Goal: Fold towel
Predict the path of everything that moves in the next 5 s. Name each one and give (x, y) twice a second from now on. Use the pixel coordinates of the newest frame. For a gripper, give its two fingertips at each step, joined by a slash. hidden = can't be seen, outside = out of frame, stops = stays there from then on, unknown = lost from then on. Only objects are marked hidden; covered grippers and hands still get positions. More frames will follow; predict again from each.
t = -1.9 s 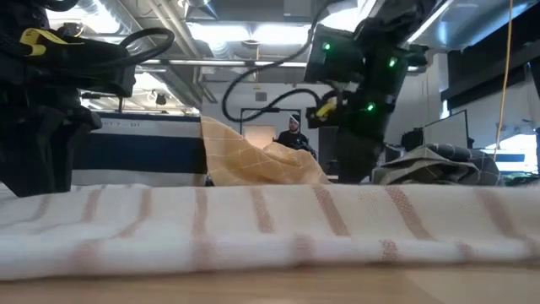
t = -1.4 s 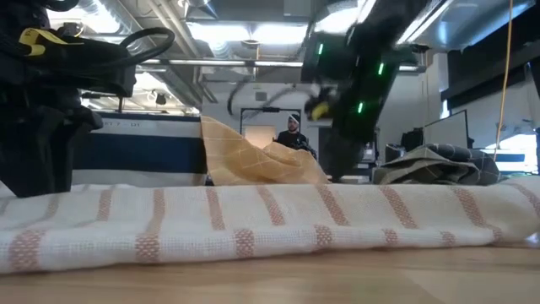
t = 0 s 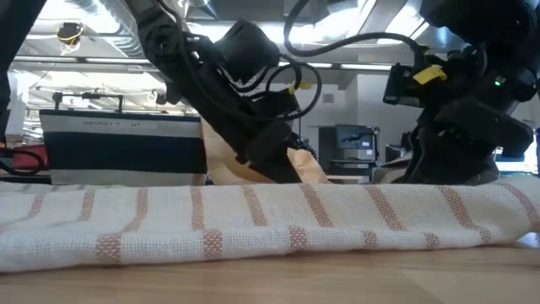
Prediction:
robot's left gripper: (297, 186)/(301, 188) (304, 176)/(308, 176) (311, 190)/(315, 191) (305, 191)/(308, 191) (308, 192)/(311, 191) (310, 192)/(311, 191) (306, 189)/(306, 189) (304, 181)/(304, 181) (298, 176)/(303, 179) (197, 168)/(193, 169) (128, 205)/(126, 214)
robot's right gripper: (403, 196)/(399, 191) (402, 208)/(397, 201) (405, 211)/(399, 203) (405, 211)/(397, 202) (401, 209)/(394, 199) (401, 209)/(394, 199) (400, 209)/(393, 199) (405, 211)/(397, 201) (411, 212)/(402, 201) (408, 159)/(396, 154) (399, 206)/(386, 202)

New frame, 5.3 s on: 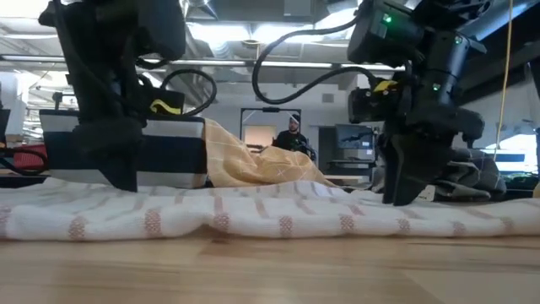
robot's left gripper: (125, 195)/(124, 202) (215, 148)/(221, 150) (242, 194)/(249, 198) (236, 196)/(243, 200) (227, 160)/(227, 158) (65, 207)/(47, 214) (28, 178)/(1, 175) (71, 172)/(56, 171) (62, 199)/(32, 204) (57, 206)/(28, 211) (56, 207)/(28, 211)
robot's right gripper: (406, 200)/(395, 198) (320, 155)/(330, 156) (341, 191)/(352, 190) (355, 205)/(366, 202) (370, 164)/(373, 170) (438, 210)/(409, 205) (433, 159)/(408, 167) (408, 154)/(392, 158) (398, 152)/(383, 156) (409, 169)/(392, 171) (407, 200)/(385, 194)

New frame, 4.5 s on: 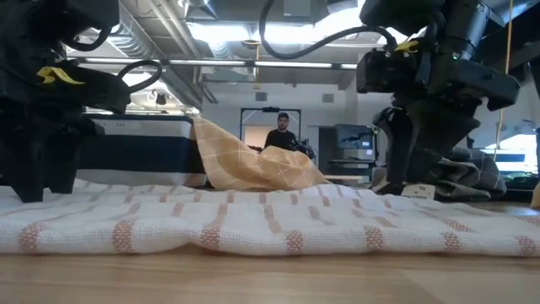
white towel with red stripes: (262, 220) (262, 220) (262, 219) (262, 218) (262, 219) (262, 220) (262, 218) (262, 218) (262, 218) (253, 202) (243, 181)
robot's left gripper: (57, 206)/(28, 211) (56, 207)/(28, 211) (52, 208)/(28, 212) (33, 210)/(19, 212) (26, 201)/outside (16, 206)/outside outside outside outside outside (20, 169)/(20, 169)
robot's right gripper: (409, 169)/(392, 171) (407, 200)/(385, 194) (417, 213)/(396, 205) (420, 213)/(407, 209) (419, 214)/(406, 209) (419, 214)/(406, 209) (417, 213)/(404, 208) (432, 186)/(402, 179) (423, 203)/(398, 196) (419, 210)/(418, 209) (410, 183)/(409, 183)

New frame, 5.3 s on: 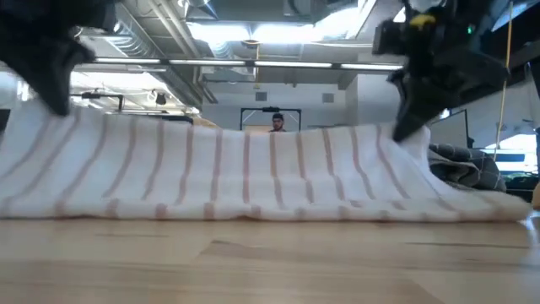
white towel with red stripes: (236, 169) (234, 152) (232, 135) (244, 158) (258, 187) (266, 203) stops
robot's left gripper: (65, 115)/(65, 115) (83, 82)/(83, 82) (109, 72)/(109, 72) (29, 146)/(29, 146) outside (82, 106)/(67, 103) (77, 193)/(74, 199) (106, 152)/(102, 154) (99, 179)/(91, 179) (101, 192)/(92, 190) (111, 190)/(102, 191)
robot's right gripper: (395, 130)/(395, 130) (379, 87)/(379, 87) (362, 79)/(362, 79) (432, 128)/(432, 128) outside/(515, 162) (417, 132)/(403, 135) (435, 203)/(426, 201) (420, 161)/(409, 164) (340, 149)/(338, 150) (338, 159)/(336, 158) (338, 159)/(336, 158)

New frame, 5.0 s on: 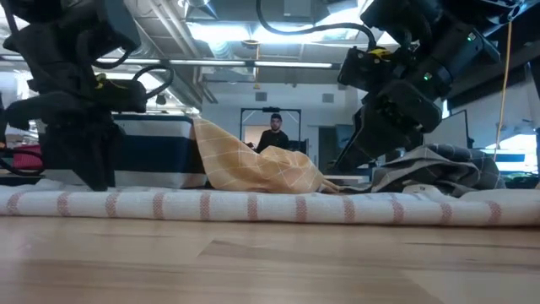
white towel with red stripes: (266, 206) (266, 206) (266, 207) (257, 203) (249, 194) (257, 193) (258, 196) (262, 199) (260, 201) stops
robot's left gripper: (111, 190)/(102, 191) (96, 192)/(83, 189) (90, 202)/(85, 201) (103, 179)/(103, 179) (135, 159)/(135, 159) (157, 158)/(157, 158) (153, 164)/(153, 165) (125, 162)/(122, 163) (53, 200)/(48, 202) (50, 150)/(39, 137) (224, 104)/(221, 97)
robot's right gripper: (338, 159)/(336, 158) (338, 159)/(336, 158) (338, 158)/(336, 157) (338, 159)/(336, 158) (340, 160)/(338, 159) (340, 160)/(338, 159) (340, 160)/(338, 159) (353, 154)/(349, 156) (373, 180)/(367, 183) (434, 163)/(425, 166) (431, 125)/(429, 142)

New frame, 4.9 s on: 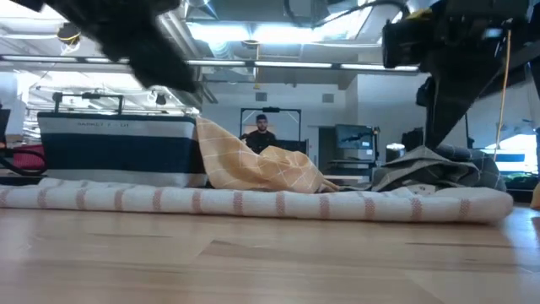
white towel with red stripes: (257, 203) (257, 203) (257, 203) (257, 202) (255, 200) (240, 187) (225, 175) (216, 171) (207, 167) (215, 169) (202, 167)
robot's left gripper: (197, 90)/(192, 78) (246, 165)/(243, 167) (267, 167)/(262, 167) (289, 208)/(287, 211) (288, 210)/(286, 213) (287, 211)/(285, 214) (286, 165)/(283, 164) (204, 206)/(196, 207) (250, 191)/(246, 190) (145, 186)/(133, 186) (184, 203)/(177, 203)
robot's right gripper: (439, 122)/(432, 134) (448, 180)/(463, 202) (414, 169)/(441, 205) (400, 175)/(434, 212) (392, 177)/(413, 201) (344, 118)/(347, 124) (315, 90)/(316, 94) (313, 86)/(314, 89) (261, 58)/(262, 61) (263, 68)/(264, 71) (212, 73)/(213, 76)

